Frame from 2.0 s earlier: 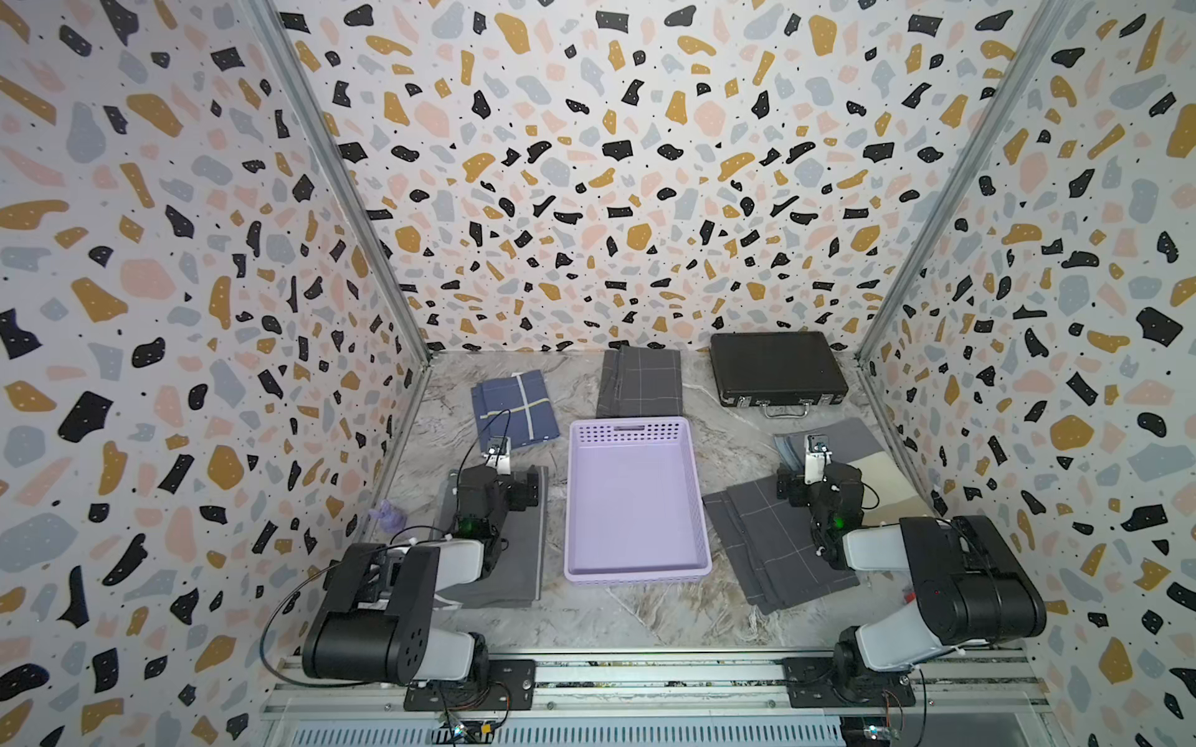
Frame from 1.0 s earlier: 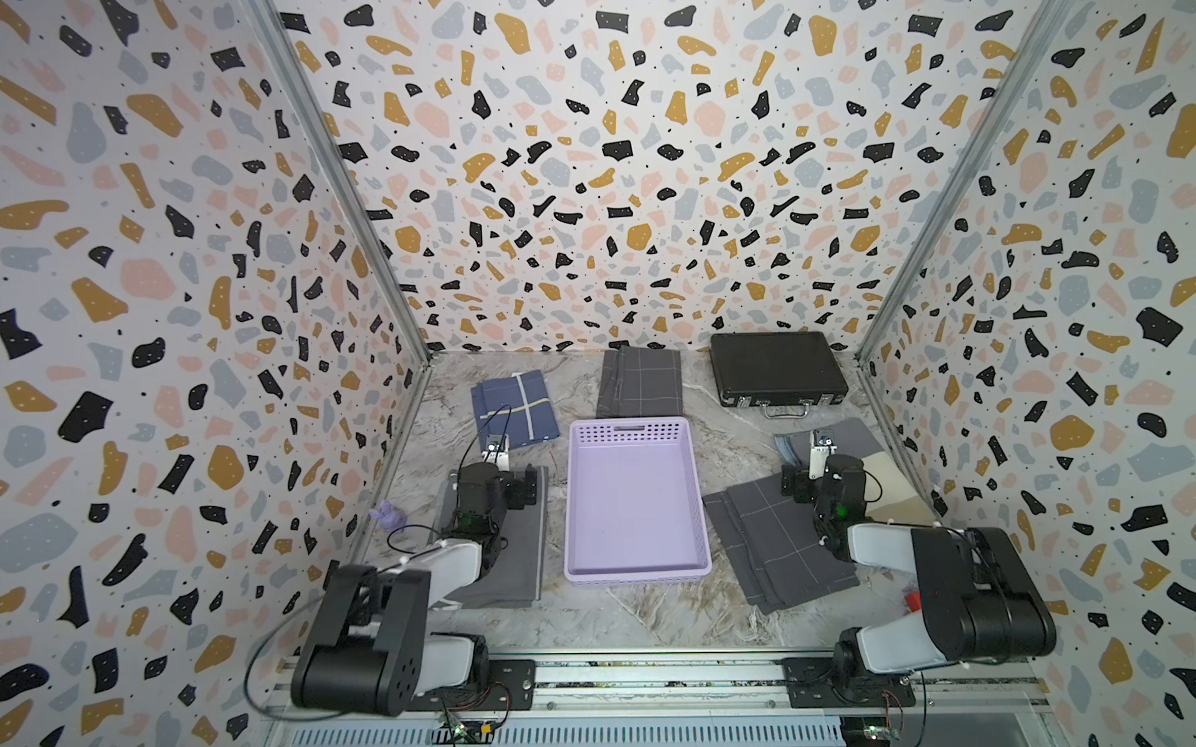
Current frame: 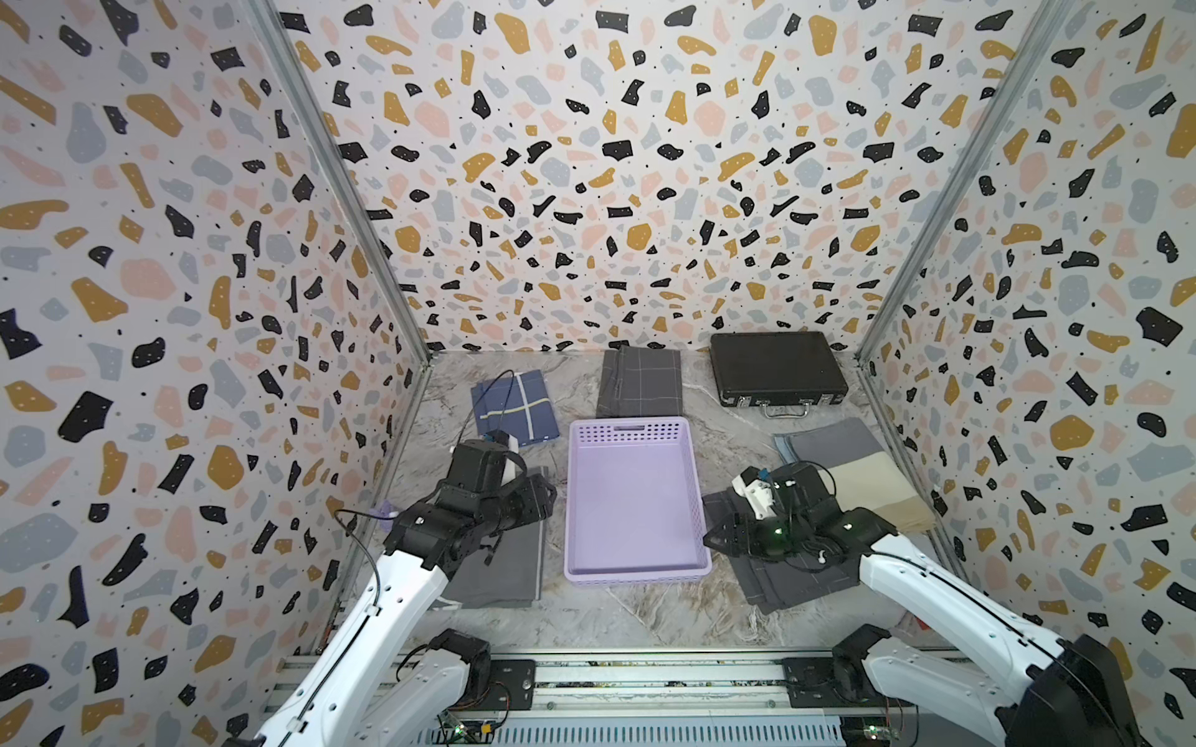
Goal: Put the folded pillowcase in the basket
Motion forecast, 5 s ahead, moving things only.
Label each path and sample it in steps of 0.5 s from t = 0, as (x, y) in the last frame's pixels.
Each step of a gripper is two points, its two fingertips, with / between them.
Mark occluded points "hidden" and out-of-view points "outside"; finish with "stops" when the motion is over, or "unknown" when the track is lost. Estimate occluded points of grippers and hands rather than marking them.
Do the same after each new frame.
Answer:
lavender plastic basket: (635, 499) (619, 493) (613, 489) stops
dark grey checked pillowcase: (779, 540) (779, 540) (779, 540) (779, 540) (767, 539) (757, 538) stops
robot's left gripper: (528, 500)/(554, 491) (543, 495)/(573, 487) (586, 484)/(618, 483) (682, 504)/(712, 509) (677, 495)/(711, 500) (710, 489)/(744, 498) (697, 489)/(735, 503) (711, 492)/(733, 497) (716, 491)/(729, 494) (701, 486)/(736, 495) (695, 477)/(731, 483)
robot's right gripper: (704, 540)/(728, 545) (660, 530)/(683, 535) (734, 506)/(750, 509) (805, 545)/(805, 545) (766, 563)/(767, 564) (780, 538)/(810, 556) (792, 543)/(832, 561) (795, 547)/(839, 567) (779, 567)/(818, 587) (786, 576)/(802, 585) (784, 576)/(800, 584)

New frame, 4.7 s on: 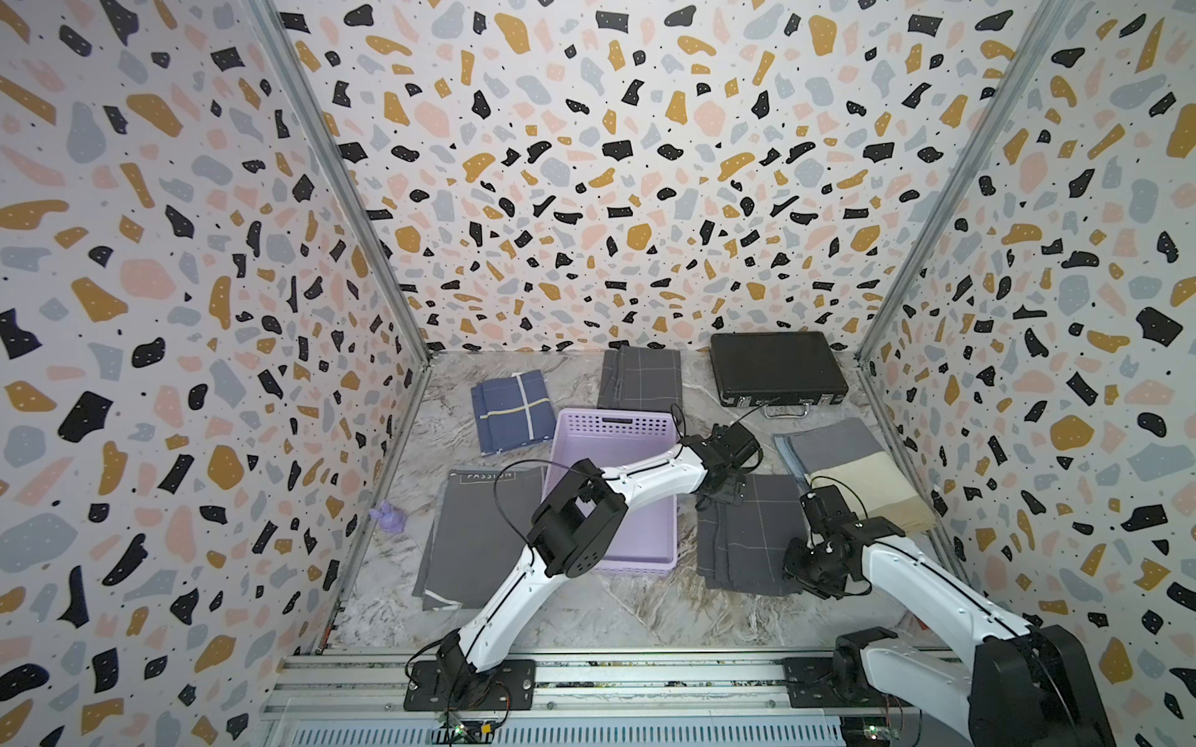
dark grey checked pillowcase: (753, 532) (753, 532) (753, 532) (758, 522) (699, 489) (626, 480) (610, 487) stops
robot's left gripper: (690, 481)/(733, 491) (713, 480)/(742, 484) (727, 489)/(728, 489) (731, 487)/(732, 487) (697, 430)/(698, 430) (616, 418)/(617, 418) (600, 437)/(601, 437) (602, 442)/(603, 442) (573, 432)/(611, 432) (614, 448)/(615, 448) (669, 484)/(677, 486)
robot's right gripper: (785, 576)/(801, 585) (784, 576)/(800, 584) (788, 578)/(790, 579) (793, 554)/(797, 556) (743, 517)/(747, 518) (647, 511)/(651, 511) (633, 522)/(637, 522) (637, 521)/(640, 521) (632, 517)/(667, 516) (762, 466)/(762, 466) (853, 511)/(853, 511)

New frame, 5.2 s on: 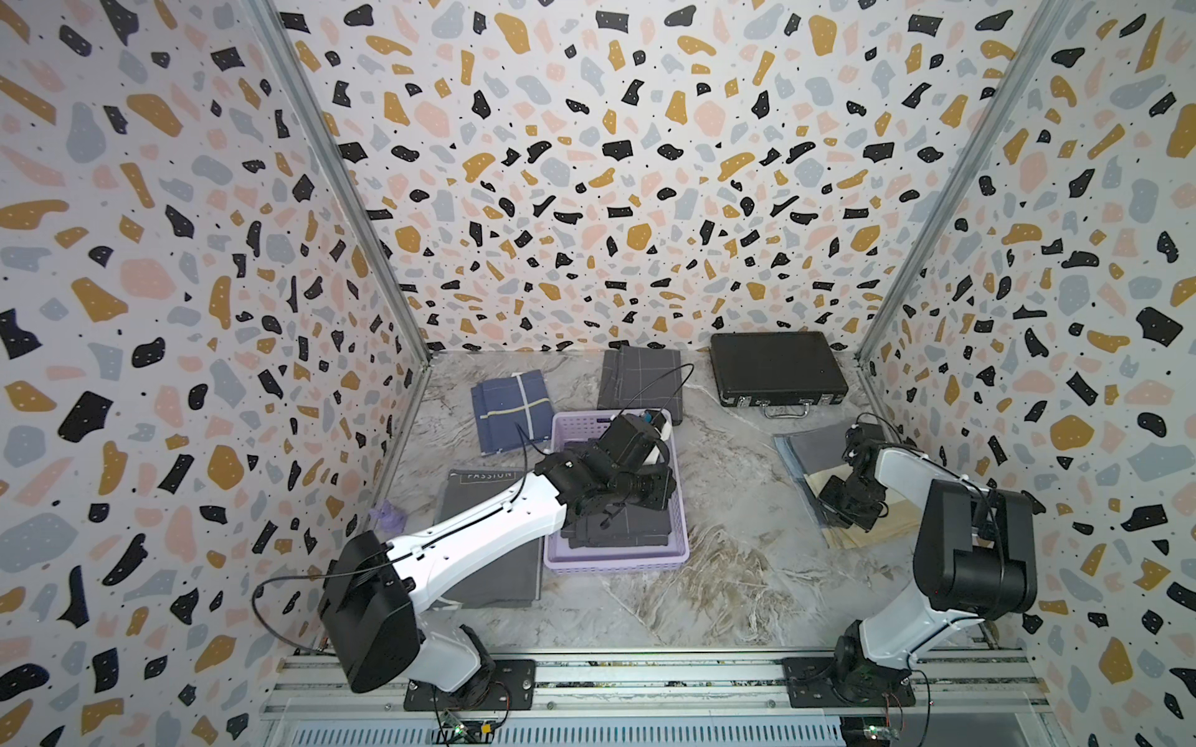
beige and grey pillowcase: (852, 484) (817, 502) (804, 508) (791, 513) (777, 538) (777, 538) (777, 538) (764, 524) (754, 512) (750, 501) (747, 489)
robot's left gripper: (666, 484)/(675, 486) (660, 478)/(669, 479) (673, 463)/(688, 466) (704, 461)/(726, 465) (717, 472)/(747, 479) (707, 476)/(743, 485) (718, 480)/(742, 486) (733, 468)/(735, 468) (719, 461)/(719, 462) (717, 462)/(718, 463) (732, 435)/(733, 435)
robot's right gripper: (831, 523)/(831, 523) (771, 529)/(771, 529) (786, 516)/(786, 516) (771, 526)/(772, 527) (756, 553)/(762, 556) (776, 539)/(809, 552) (784, 544)/(818, 557) (791, 548)/(830, 564) (791, 559)/(829, 577) (794, 562)/(795, 562) (796, 511)/(798, 512)

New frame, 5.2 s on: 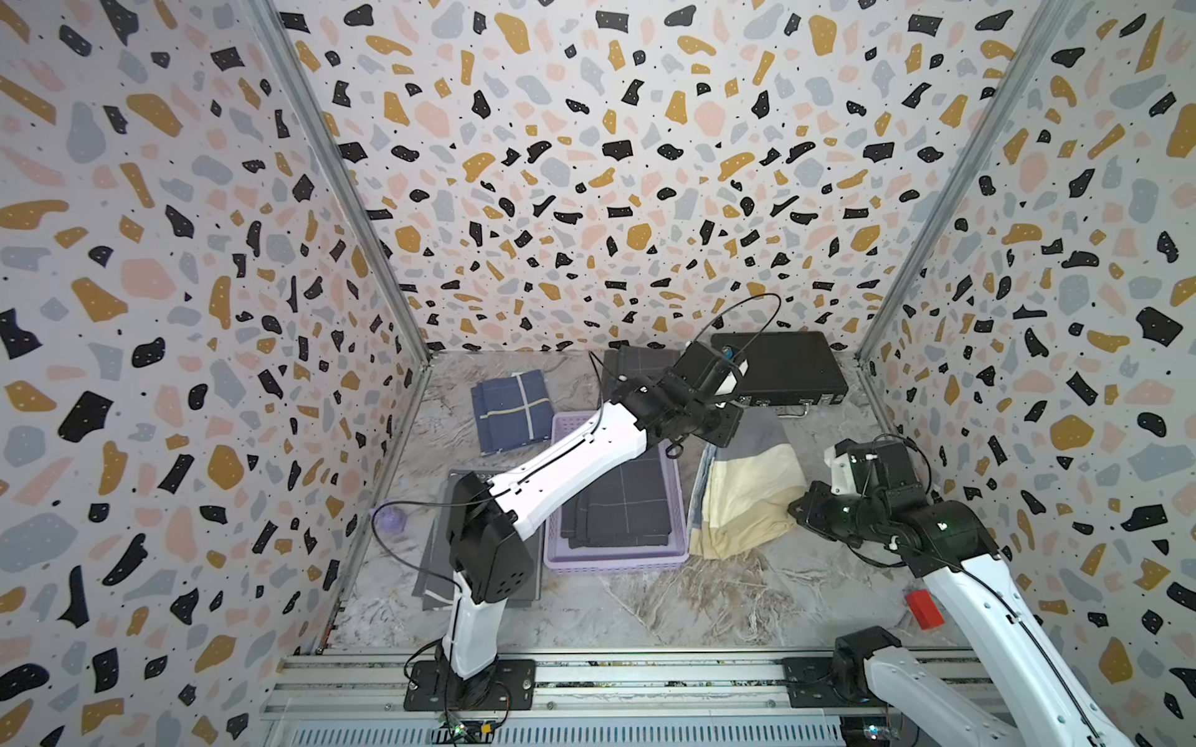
lavender plastic basket: (615, 489) (615, 489) (615, 489) (617, 489) (623, 490) (624, 491) (688, 514) (717, 499) (726, 489) stops
beige and grey pillowcase: (746, 486) (701, 489) (655, 492) (619, 495) (623, 495) (626, 497) (689, 518) (716, 503) (724, 494) stops
grey pillowcase with white trim: (484, 538) (484, 538) (484, 538) (484, 538) (484, 538) (484, 538) (484, 538) (484, 538) (484, 538) (494, 536) (528, 528)
robot's left gripper: (728, 420)/(729, 420) (614, 412)/(615, 412) (591, 427)/(592, 428) (583, 436)/(589, 437) (562, 422)/(596, 426) (505, 477)/(546, 471) (515, 484)/(553, 476) (518, 488)/(555, 480) (510, 503)/(546, 491) (511, 539)/(544, 522) (572, 529)/(602, 511)
robot's right gripper: (790, 509)/(792, 510) (694, 506)/(696, 506) (664, 514)/(666, 514) (656, 522)/(671, 523) (670, 506)/(700, 507) (682, 503)/(693, 500) (751, 533)/(754, 533) (780, 516)/(784, 516) (788, 516)/(810, 514) (785, 499)/(818, 501) (778, 497)/(812, 499)

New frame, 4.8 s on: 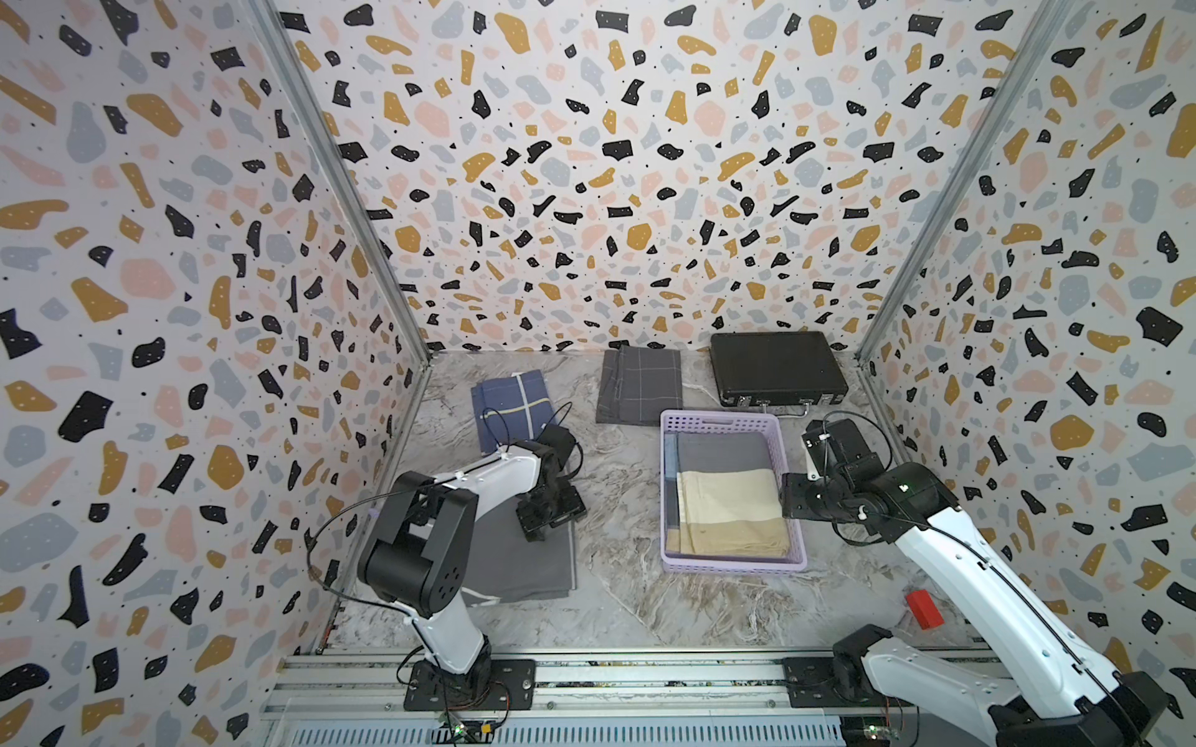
grey pillowcase with white trim: (514, 532) (557, 521) (557, 521) (557, 521) (557, 521) (555, 521) (554, 521) (561, 514) (617, 495) (704, 478) (724, 491)
robot's left gripper: (545, 539)/(578, 523) (584, 521)/(613, 498) (502, 461)/(535, 437) (489, 489)/(524, 474) (498, 485)/(528, 474) (510, 480)/(520, 477) (516, 478)/(518, 477) (525, 463)/(528, 462) (572, 435)/(574, 435) (687, 420)/(689, 420) (698, 432)/(700, 432)
robot's right gripper: (780, 496)/(813, 498) (758, 503)/(792, 502) (635, 521)/(672, 504) (588, 539)/(625, 524) (598, 564)/(634, 553) (593, 567)/(618, 560) (603, 562)/(604, 562) (608, 546)/(608, 546) (678, 503)/(678, 502) (767, 505)/(767, 505) (790, 518)/(790, 518)

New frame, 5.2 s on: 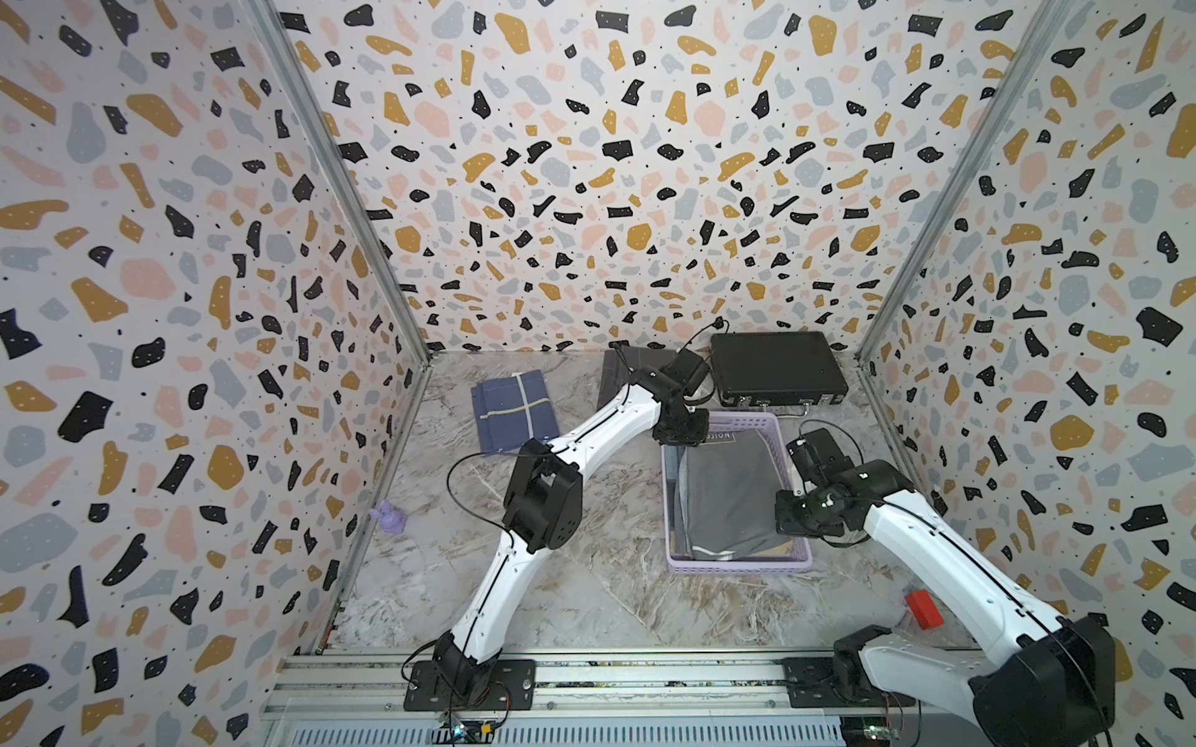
blue pillowcase with crossed stripes: (514, 411) (514, 411) (514, 411) (514, 411) (514, 413) (516, 428) (544, 500) (551, 517) stops
robot's left gripper: (692, 442)/(700, 442) (674, 425)/(718, 428) (632, 479)/(677, 484) (616, 459)/(661, 462) (498, 420)/(538, 404) (510, 451)/(547, 435) (537, 542)/(580, 528) (520, 492)/(565, 472) (488, 497)/(527, 472) (494, 502)/(531, 480) (509, 497)/(528, 488)
robot's right gripper: (786, 524)/(787, 524) (784, 524)/(814, 527) (783, 520)/(812, 523) (781, 519)/(810, 523) (740, 489)/(767, 490) (727, 492)/(751, 493) (730, 483)/(755, 484) (689, 524)/(717, 517) (594, 526)/(626, 512) (584, 548)/(613, 537) (588, 551)/(600, 548)

